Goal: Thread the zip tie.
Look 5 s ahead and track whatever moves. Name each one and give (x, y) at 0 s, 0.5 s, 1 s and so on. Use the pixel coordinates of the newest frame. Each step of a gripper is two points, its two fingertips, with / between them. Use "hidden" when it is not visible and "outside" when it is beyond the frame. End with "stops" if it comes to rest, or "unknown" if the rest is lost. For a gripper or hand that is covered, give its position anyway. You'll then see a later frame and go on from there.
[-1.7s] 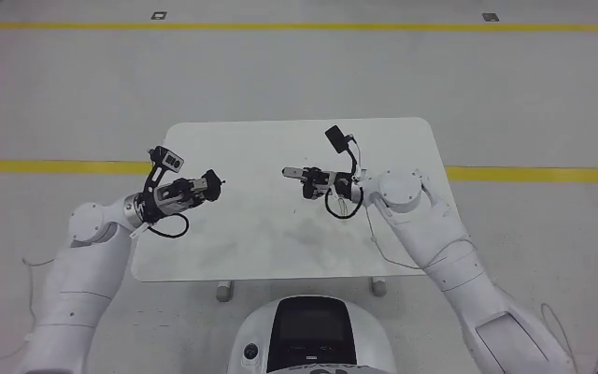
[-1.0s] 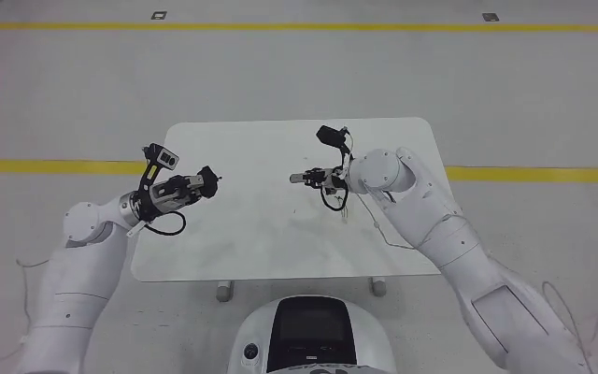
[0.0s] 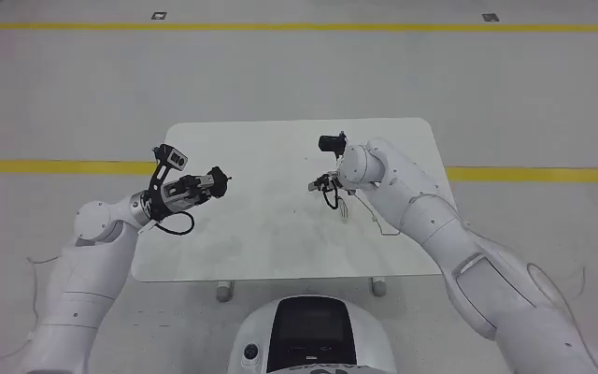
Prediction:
robot's right gripper: (305, 187)/(349, 187) (304, 194)/(348, 193) (305, 202)/(348, 201) (306, 199)/(349, 198) (320, 199)/(337, 199) (328, 205)/(329, 205) (322, 210)/(322, 210) (325, 206)/(325, 206) (326, 209)/(333, 208) (328, 210)/(336, 208) (330, 211)/(337, 210)

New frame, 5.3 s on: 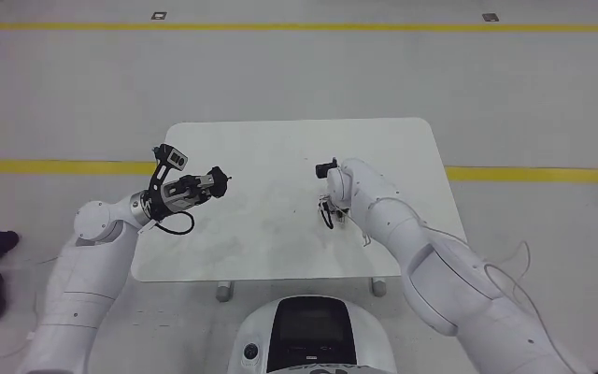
thin black zip tie: (345, 208) (344, 209) (344, 209) (342, 208) (341, 205) (341, 202) (335, 191) (323, 169) (321, 149) (310, 140) (298, 140)
small black zip tie head: (227, 179) (227, 179) (227, 179) (227, 179) (227, 179) (227, 179) (227, 179) (228, 178) (233, 176) (244, 172) (252, 170)
robot's left gripper: (227, 177)/(227, 177) (227, 177)/(227, 177) (227, 177)/(227, 177) (227, 177)/(227, 177) (227, 177)/(227, 177) (227, 177)/(227, 177) (227, 177)/(227, 177) (227, 177)/(227, 177) (233, 173)/(232, 173) (241, 171)/(241, 171) (252, 168)/(252, 167)
robot's right gripper: (330, 212)/(337, 211) (331, 211)/(333, 211) (331, 213)/(333, 212) (331, 210)/(332, 210) (330, 205)/(330, 205) (331, 205)/(331, 205) (330, 195)/(330, 195) (324, 171)/(324, 171) (319, 144)/(319, 144) (313, 136)/(313, 137) (298, 136)/(298, 136)

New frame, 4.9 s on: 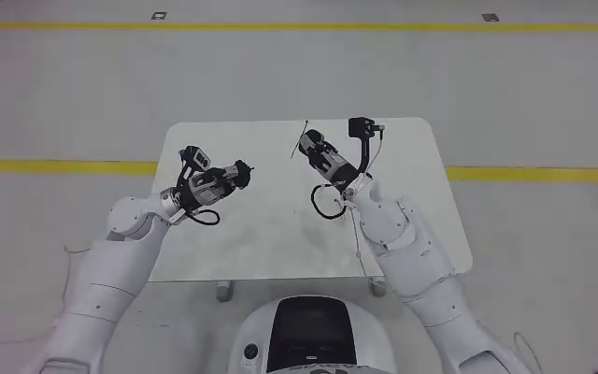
thin black zip tie: (299, 139) (292, 141) (283, 145) (277, 149) (274, 150) (275, 150) (275, 151) (275, 152) (274, 155) (273, 158) (271, 161)
small black zip tie head: (249, 169) (260, 172) stops
robot's left gripper: (250, 168)/(249, 168) (259, 171)/(259, 171) stops
robot's right gripper: (300, 135)/(300, 135) (293, 138)/(294, 138) (284, 141)/(285, 141) (277, 145)/(278, 145) (275, 146)/(275, 146) (276, 146)/(276, 145) (276, 146)/(276, 146) (276, 147)/(276, 147) (276, 151)/(276, 151) (271, 154)/(271, 154) (272, 155)/(272, 155)

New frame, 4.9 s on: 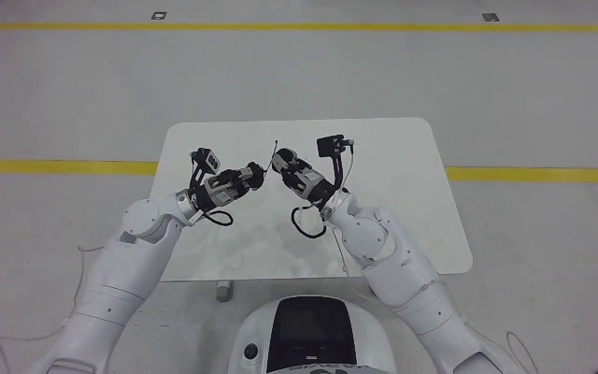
thin black zip tie: (271, 160) (269, 164) (269, 162) (268, 166) (268, 166) (269, 165) (267, 166) (251, 151) (243, 145) stops
small black zip tie head: (263, 170) (263, 170) (263, 170) (263, 170) (263, 170) (263, 170) (263, 170) (249, 160) (243, 155) stops
robot's left gripper: (263, 170)/(262, 169) (263, 170)/(262, 169) (263, 170)/(262, 169) (263, 170)/(262, 169) (263, 170)/(262, 169) (263, 170)/(262, 169) (263, 170)/(263, 169) (249, 160)/(249, 159) (241, 155)/(240, 154) stops
robot's right gripper: (272, 155)/(272, 155) (270, 159)/(270, 159) (270, 157)/(270, 156) (270, 162)/(270, 162) (270, 162)/(270, 162) (270, 161)/(271, 161) (266, 170)/(294, 157) (262, 187)/(301, 151) (261, 188)/(305, 144) (254, 192)/(298, 144) (254, 173)/(270, 154)

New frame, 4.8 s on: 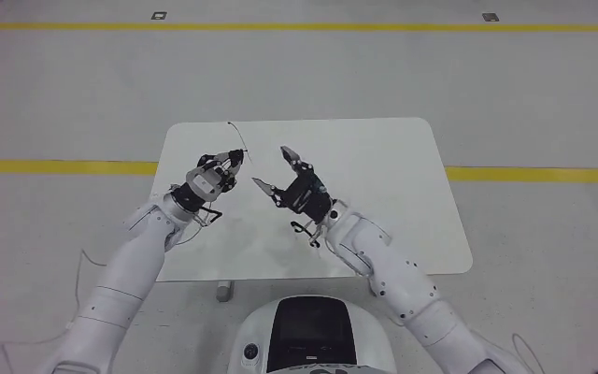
thin black zip tie: (243, 141) (243, 141) (243, 142) (244, 145) (245, 147) (247, 149) (251, 151) (254, 153) (258, 156) (261, 158) (263, 161)
robot's right gripper: (251, 184)/(285, 146) (252, 168)/(260, 158) (251, 160)/(253, 157) (254, 158)/(254, 157) (258, 158)/(259, 158) (264, 158)/(265, 157) (269, 158)/(270, 157) (274, 159)/(274, 159) (278, 161)/(278, 161) (280, 166)/(280, 165) (279, 170)/(279, 170)

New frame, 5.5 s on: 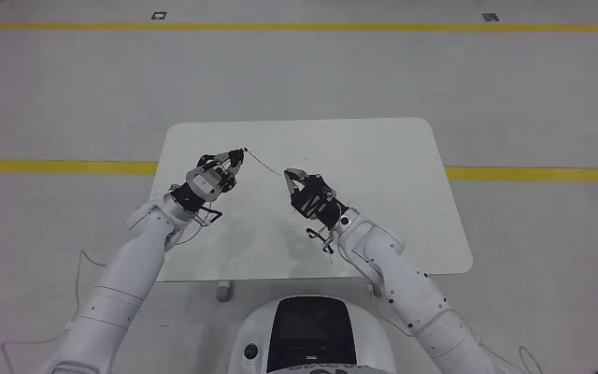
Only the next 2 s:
thin black zip tie: (263, 163) (251, 167) (245, 171) stops
robot's right gripper: (283, 171)/(284, 171) (281, 188)/(309, 160) (294, 195)/(337, 158) (303, 188)/(348, 153) (303, 188)/(348, 153)

